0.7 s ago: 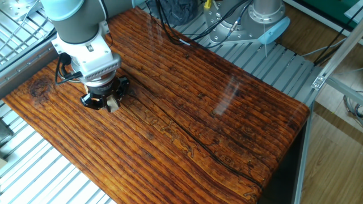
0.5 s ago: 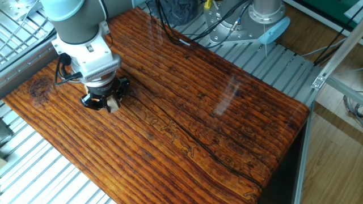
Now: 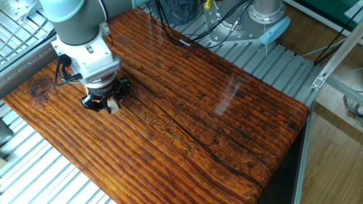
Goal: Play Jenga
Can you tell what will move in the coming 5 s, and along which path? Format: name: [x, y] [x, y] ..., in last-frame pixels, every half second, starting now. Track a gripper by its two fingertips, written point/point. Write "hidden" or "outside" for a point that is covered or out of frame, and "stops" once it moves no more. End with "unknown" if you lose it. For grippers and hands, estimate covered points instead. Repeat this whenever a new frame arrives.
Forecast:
light wooden Jenga block: [111, 103] [112, 105] [113, 108] [114, 110] [115, 112] [116, 114] [116, 115] [117, 116] [117, 119] [116, 123] [116, 125]
gripper: [117, 107]/[109, 111] [118, 108]/[110, 113] [119, 111]/[111, 115] [120, 113]/[112, 117] [121, 115]/[113, 119] [122, 117]/[114, 121] [123, 118]/[115, 123] [123, 119]/[115, 123] [122, 120]/[115, 124] [122, 125]/[115, 128] [122, 129]/[114, 133]

